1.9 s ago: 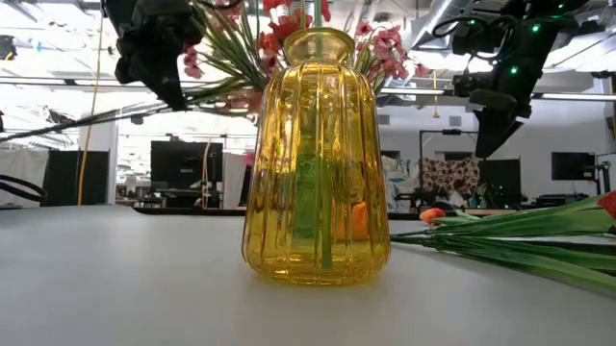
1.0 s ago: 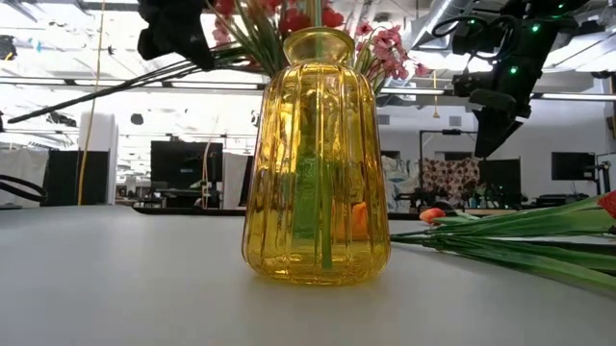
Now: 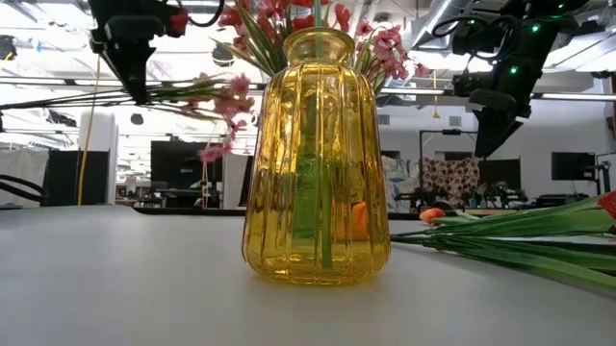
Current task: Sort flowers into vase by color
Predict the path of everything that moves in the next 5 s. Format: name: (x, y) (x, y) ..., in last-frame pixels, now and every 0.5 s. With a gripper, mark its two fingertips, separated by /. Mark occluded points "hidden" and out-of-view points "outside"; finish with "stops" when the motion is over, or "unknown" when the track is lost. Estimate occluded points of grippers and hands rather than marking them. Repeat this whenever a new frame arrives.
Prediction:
pink flower bunch: (164, 100) (188, 102) (213, 103) (264, 88) (298, 77) (307, 72) (310, 71) (310, 77) (310, 86) (307, 93) (304, 94)
robot's left gripper: (142, 102)/(142, 102) (174, 104)/(174, 104) (186, 113)/(186, 113) (239, 89)/(239, 89) (293, 69)/(293, 69) (312, 63)/(312, 63) (319, 64)/(319, 64) (316, 88)/(316, 88) (307, 111)/(311, 108) (289, 102)/(293, 98) (266, 95)/(269, 92)

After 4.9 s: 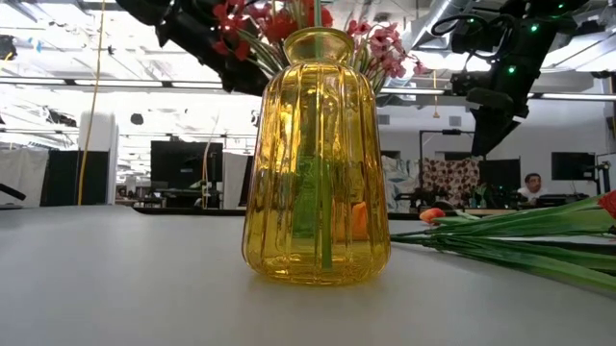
orange tulip: (476, 219) (476, 219) (476, 219) (476, 219) (476, 219) (475, 219) (467, 208) (455, 150) (450, 73) (462, 20) hidden
robot's left gripper: (271, 96)/(274, 93) (247, 80)/(250, 77) (214, 96)/(215, 89) (219, 133)/(218, 124) (227, 126)/(225, 116) (228, 125)/(226, 116) (239, 110)/(237, 99) (224, 108)/(219, 92) (210, 73)/(201, 52) outside outside
robot's right gripper: (474, 154)/(482, 154) (474, 154)/(482, 154) (491, 174)/(501, 175) (483, 194)/(493, 196) (474, 215)/(485, 211) (481, 229)/(489, 225) (479, 218)/(479, 218) (459, 169)/(459, 170) (442, 73)/(441, 76) outside outside

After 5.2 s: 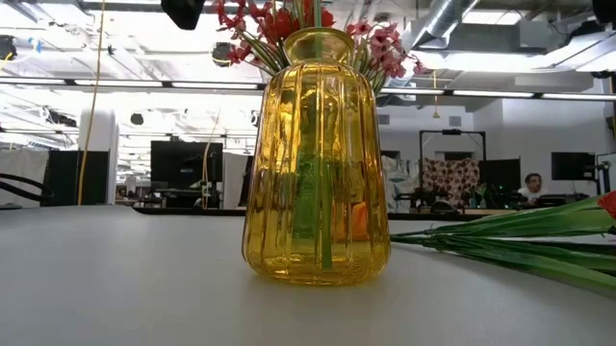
orange tulip: hidden (308, 2) (309, 2) (311, 2) (313, 2) (320, 2) (325, 2) (334, 4) (321, 10) (324, 39) (330, 59)

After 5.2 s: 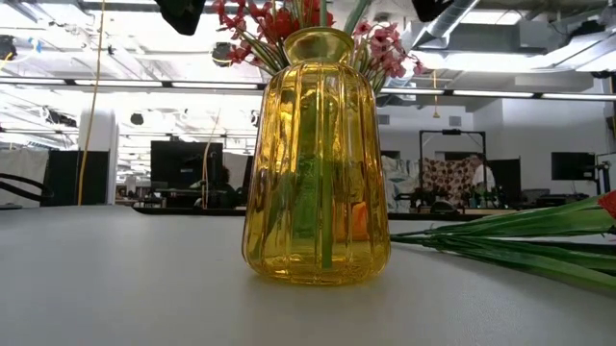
red flower bunch: (534, 240) (534, 240) (534, 240) (534, 242) (534, 244) (534, 249) (531, 249) (535, 231) (558, 185) (528, 197) (498, 209)
orange tulip: (332, 226) (332, 226) (332, 226) (332, 226) (332, 226) (328, 226) (274, 227) (303, 223) (385, 186) (401, 205) (417, 223)
robot's right gripper: outside outside (476, 98)/(466, 134) (488, 190)/(483, 211) (497, 219)/(493, 238) (498, 234)/(497, 252) (495, 241)/(495, 242) (514, 221)/(514, 222) (585, 170)/(584, 171) (546, 176)/(541, 176) (475, 204)/(471, 203)

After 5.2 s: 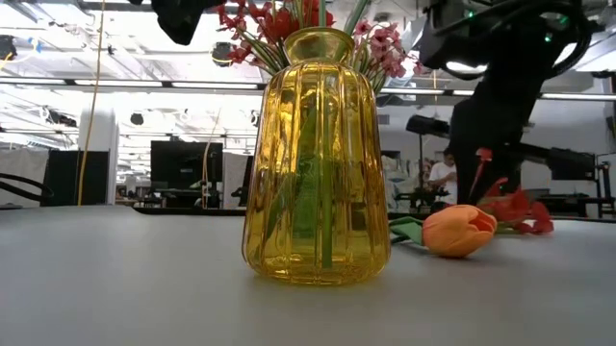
red flower bunch: (486, 213) (492, 213) (494, 213) (495, 213) (495, 213) (495, 213) (495, 213) (492, 214) (488, 214) (494, 217) (467, 212)
orange tulip: (423, 231) (423, 231) (423, 231) (423, 231) (423, 231) (423, 231) (423, 231) (423, 231) (423, 231) (430, 231) (544, 235)
robot's left gripper: outside outside (223, 3)/outside (222, 6)/outside (219, 17)/outside (219, 15)/outside (219, 16)/outside (217, 21)/(198, 6) (213, 30)/(193, 16) stops
robot's right gripper: (467, 209)/(462, 207) (464, 207)/(445, 196) (452, 172)/(437, 158) (451, 155)/(467, 160) (440, 151)/(466, 161) (442, 165)/(471, 171) (453, 188)/(482, 192) (445, 213)/(469, 215) (441, 213)/(465, 214) (456, 231)/(475, 231) (473, 222)/(475, 222)

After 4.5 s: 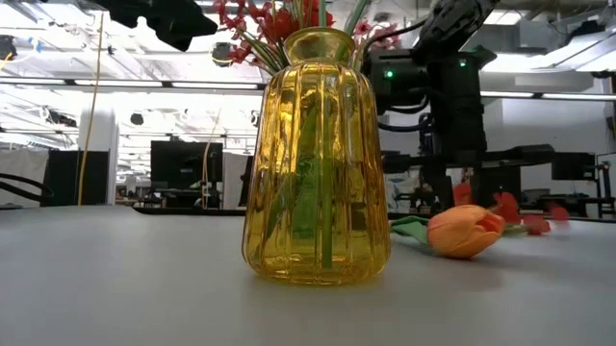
red flower bunch: (494, 217) (467, 212) (478, 163) (474, 90) (454, 53) (436, 23) (417, 15) (383, 4) (359, 2) (353, 3) (348, 9)
orange tulip: (430, 231) (544, 235) (549, 199) (541, 237) stops
robot's left gripper: (213, 29)/(194, 16) (213, 30)/(194, 16) (215, 25)/(196, 11) (217, 21)/(199, 5) (218, 21)/(199, 5) (222, 10)/outside stops
robot's right gripper: (456, 231)/(475, 231) (473, 222)/(475, 222) (491, 162)/(493, 162) (471, 100)/(473, 101) (457, 14)/(459, 16) (433, 18)/(434, 19) (413, 0)/(415, 2) outside outside outside outside/(364, 1)

